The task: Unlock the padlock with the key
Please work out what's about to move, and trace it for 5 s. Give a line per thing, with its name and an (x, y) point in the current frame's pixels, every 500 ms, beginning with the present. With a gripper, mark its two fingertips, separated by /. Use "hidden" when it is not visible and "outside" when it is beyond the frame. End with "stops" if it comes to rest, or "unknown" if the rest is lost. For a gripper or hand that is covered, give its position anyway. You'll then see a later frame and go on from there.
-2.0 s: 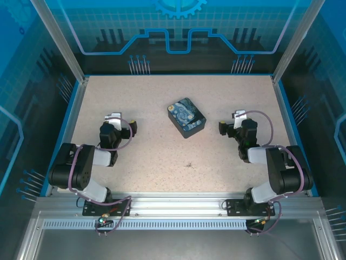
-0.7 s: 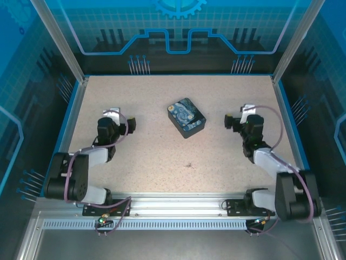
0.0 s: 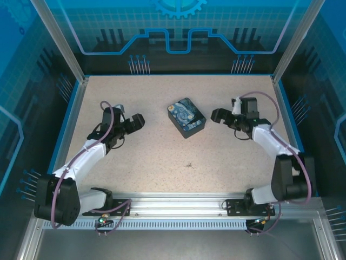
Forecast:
Starry Night tin box: (187, 118) (187, 118) (170, 122) (167, 123) (167, 123) (168, 127) (174, 131) (184, 133) (185, 134) stops
small blue padlock: hidden hidden (178, 131) (178, 131) (178, 132) (176, 137) (175, 144) (182, 147) (183, 148) (188, 149) (188, 149)
robot's left gripper: (125, 127)/(141, 120) (131, 125)/(146, 117) (135, 117)/(150, 109) (135, 126)/(150, 116) (140, 135)/(153, 124) (146, 132)/(159, 121) (156, 127)/(169, 117) (167, 126)/(180, 118) (167, 133)/(181, 125) (167, 133)/(181, 125) (159, 134)/(173, 126)
robot's right gripper: (213, 116)/(227, 121) (193, 116)/(206, 120) (165, 145)/(178, 142) (186, 106)/(200, 110) (173, 98)/(185, 104) (172, 113)/(183, 119) (183, 122)/(193, 131) (202, 119)/(213, 130) (203, 134)/(214, 142) (192, 146)/(205, 152) (190, 142)/(203, 149)

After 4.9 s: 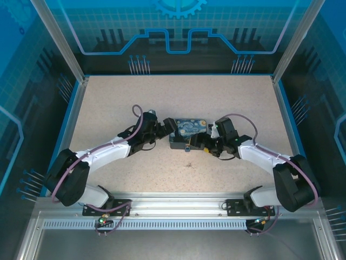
robot's left gripper: (160, 133)/(174, 125) (159, 135)/(173, 126) (157, 135)/(170, 126) (152, 136)/(165, 126) (152, 135)/(165, 125) (151, 135)/(164, 125) (151, 135)/(164, 125) stops
robot's right gripper: (191, 143)/(204, 150) (190, 140)/(203, 147) (190, 144)/(204, 147) (189, 168)/(199, 162) (187, 168)/(194, 162) (188, 169)/(192, 164) (188, 167)/(189, 166) (188, 165)/(189, 165) (190, 166)/(190, 166) (186, 167)/(192, 163) (186, 163)/(194, 161)

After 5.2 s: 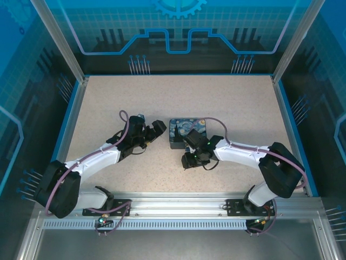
small metal keys on a ring: (187, 167) hidden hidden hidden hidden (195, 161) (195, 153) (197, 141) (195, 140) stops
robot's left gripper: (152, 138)/(164, 127) (152, 136)/(164, 126) (152, 137)/(164, 126) (152, 137)/(164, 126) (153, 137)/(165, 127) (164, 141)/(175, 132) (171, 143)/(178, 136) (183, 145)/(187, 142) (190, 144)/(193, 141) (192, 143)/(194, 141) (195, 140)/(195, 140)
robot's right gripper: (186, 164)/(194, 163) (185, 167)/(192, 165) (186, 166)/(190, 165) (187, 166)/(188, 166) (193, 159)/(193, 159) (194, 155)/(194, 155) (202, 151)/(202, 151) (201, 139)/(201, 139) (198, 138)/(198, 138) stops

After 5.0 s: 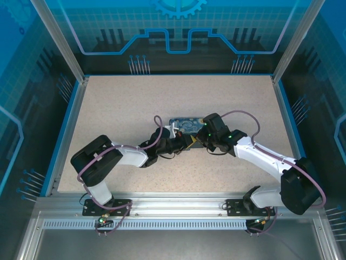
small metal keys on a ring: (195, 140) (193, 134) (195, 132) (196, 131) (196, 129) (196, 129) (196, 123) stops
robot's left gripper: (195, 140)/(195, 140) (190, 137)/(190, 137) (193, 132)/(193, 132) (193, 131)/(193, 131) (194, 128)/(194, 128) (194, 127)/(194, 127) (193, 123)/(193, 123) stops
robot's right gripper: (197, 138)/(198, 138) (206, 125)/(213, 132) (198, 119)/(202, 121) (196, 123)/(198, 124) (195, 124)/(197, 125) (196, 124)/(197, 124) (196, 128)/(197, 128) (201, 124)/(202, 125) (197, 122)/(198, 123) stops

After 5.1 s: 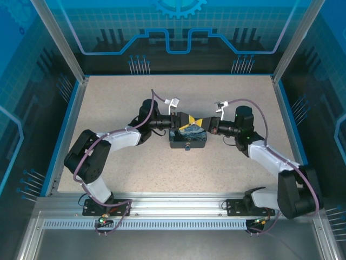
small metal keys on a ring: (194, 123) (195, 127) (193, 123) (192, 122) (191, 121) (190, 121) (188, 120) (186, 119) (181, 120) (178, 117) (176, 114)
robot's left gripper: (191, 123)/(194, 121) (186, 123)/(190, 116) (188, 127)/(191, 120) (191, 125)/(193, 118) (194, 123)/(195, 119) (194, 119)/(194, 119) (193, 120)/(193, 120) (185, 112)/(185, 112) (179, 114)/(179, 114) (174, 108)/(174, 108) (171, 106)/(171, 106)
robot's right gripper: (197, 122)/(197, 122) (198, 126)/(198, 126) (196, 123)/(196, 123) (194, 122)/(194, 122) (194, 122)/(194, 122) (194, 122)/(194, 122) (202, 119)/(219, 114) (202, 119)/(216, 123) (203, 116)/(206, 122) (188, 108)/(189, 112) (180, 108)/(181, 111)

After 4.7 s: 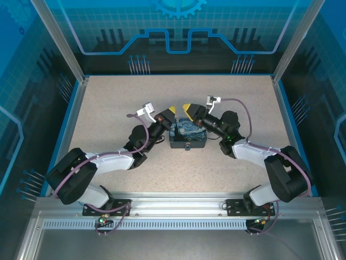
small metal keys on a ring: (176, 115) (175, 114) (177, 114) (177, 114) (176, 114) (176, 114) (176, 114) (175, 114) (175, 115) (180, 116) (187, 119)
robot's left gripper: (173, 108)/(173, 108) (172, 106)/(172, 106) (174, 108)/(174, 108) (174, 108)/(174, 108) (174, 107)/(174, 107) (173, 107)/(173, 107) (173, 107)/(173, 107) (173, 107)/(173, 107) (172, 108)/(172, 108) (164, 106)/(167, 103) (168, 119)/(175, 116)
robot's right gripper: (184, 106)/(185, 109) (179, 108)/(180, 111) (178, 109)/(179, 111) (177, 111)/(178, 113) (177, 112)/(178, 114) (177, 113)/(177, 114) (177, 114)/(177, 115) (177, 114)/(177, 115) (177, 115)/(177, 115) (183, 116)/(183, 116) (190, 121)/(190, 121)

